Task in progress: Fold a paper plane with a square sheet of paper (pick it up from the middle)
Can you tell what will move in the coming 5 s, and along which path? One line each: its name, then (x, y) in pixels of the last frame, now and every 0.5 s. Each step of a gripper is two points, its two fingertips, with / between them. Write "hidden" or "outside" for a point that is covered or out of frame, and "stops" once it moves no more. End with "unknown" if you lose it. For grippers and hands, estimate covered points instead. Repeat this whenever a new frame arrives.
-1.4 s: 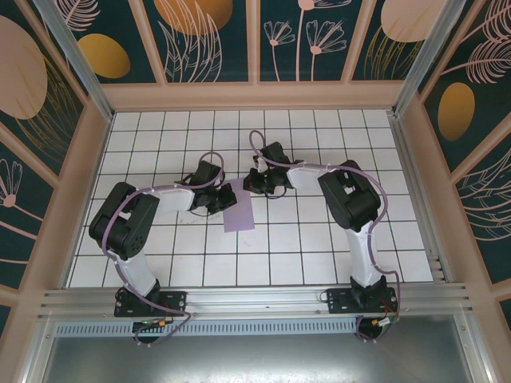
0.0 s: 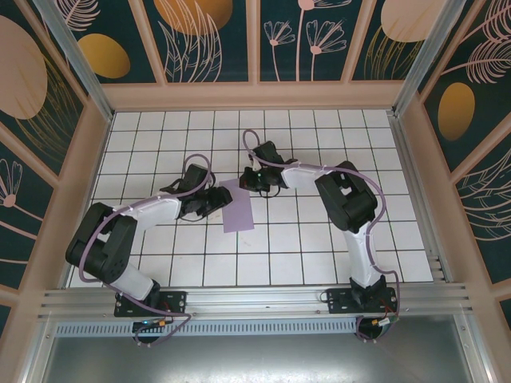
robot's left gripper: (217, 206)/(229, 200) (212, 216)/(228, 205) (221, 223)/(233, 214) (223, 224)/(235, 215) (224, 223)/(234, 215) (226, 210)/(233, 205) (227, 209)/(233, 205) (233, 205)/(235, 204) (234, 201)/(235, 200) (232, 204)/(236, 201) (232, 214)/(237, 209)
robot's right gripper: (241, 186)/(241, 186) (246, 186)/(247, 186) (246, 186)/(247, 186) (246, 186)/(247, 186) (246, 186)/(247, 186) (246, 186)/(247, 186) (247, 186)/(247, 186) (258, 177)/(258, 177) (260, 190)/(261, 190) (251, 201)/(251, 201) (247, 204)/(247, 204)

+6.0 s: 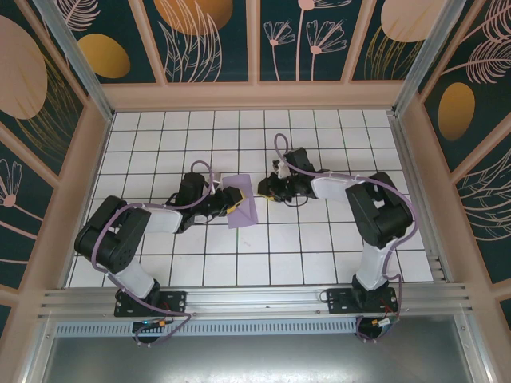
robot's right gripper: (257, 193)/(261, 195) (250, 195)/(255, 197) (246, 198)/(251, 199) (248, 199)/(248, 199) (251, 198)/(251, 198) stops

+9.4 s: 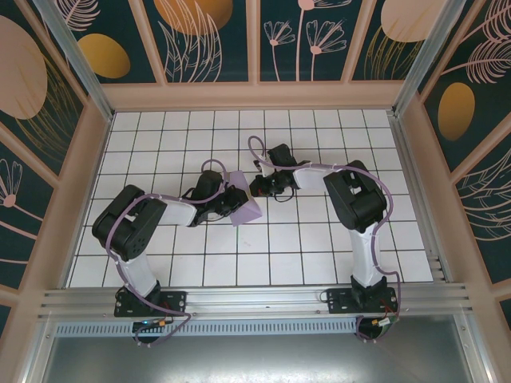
robot's right gripper: (250, 193)/(251, 193) (250, 193)/(250, 193) (250, 193)/(250, 193) (249, 193)/(251, 193) (252, 187)/(255, 187) (249, 207)/(249, 207) (252, 213)/(253, 213) stops

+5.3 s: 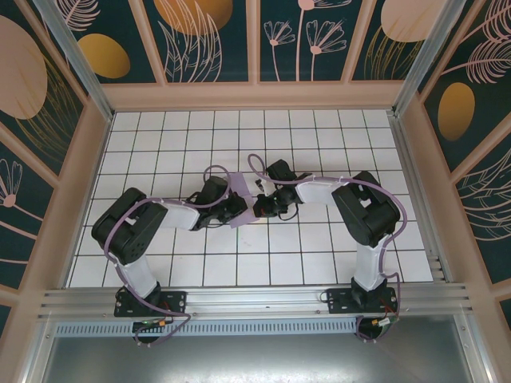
robot's left gripper: (244, 207)/(245, 206) (238, 204)/(239, 203) (224, 199)/(225, 198) (224, 192)/(227, 190) (237, 204)/(238, 203) (236, 207)/(237, 207) (235, 207)/(236, 206) (235, 207)/(236, 207) (235, 207)/(236, 206) (235, 207)/(236, 206) (228, 207)/(237, 202)
robot's right gripper: (256, 216)/(257, 216) (256, 216)/(257, 216) (256, 216)/(257, 216) (252, 223)/(253, 223) (249, 216)/(249, 216) (244, 214)/(245, 215) (245, 218)/(246, 218) (252, 225)/(252, 225) (255, 225)/(255, 225) (249, 219)/(249, 219) (258, 207)/(262, 208)

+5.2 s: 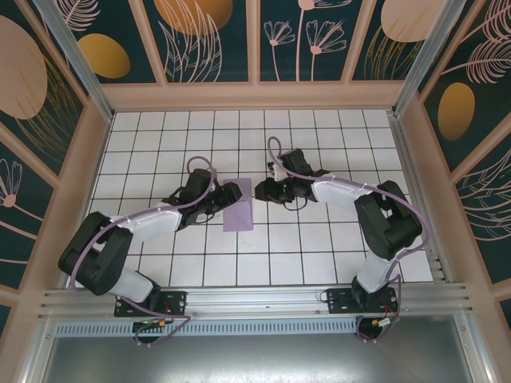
purple folded paper: (237, 205) (237, 205) (237, 204) (234, 200) (225, 191) (216, 182) (204, 182) (206, 182) (226, 185) (234, 187) (235, 188)
robot's left gripper: (225, 200)/(239, 192) (216, 208)/(234, 196) (226, 206)/(240, 196) (233, 207)/(242, 201) (239, 201)/(242, 199) (230, 182)/(231, 182) (206, 166)/(207, 166) (221, 188)/(223, 188) (240, 188)/(256, 189) (225, 166)/(250, 159) (184, 196)/(206, 181)
robot's right gripper: (255, 196)/(262, 198) (246, 202)/(250, 203) (251, 200)/(251, 200) (253, 199)/(253, 199) (253, 198)/(258, 199) (271, 172)/(286, 174) (288, 168)/(307, 173) (293, 168)/(312, 175) (295, 170)/(313, 177) (272, 174)/(287, 178) (222, 190)/(225, 190)

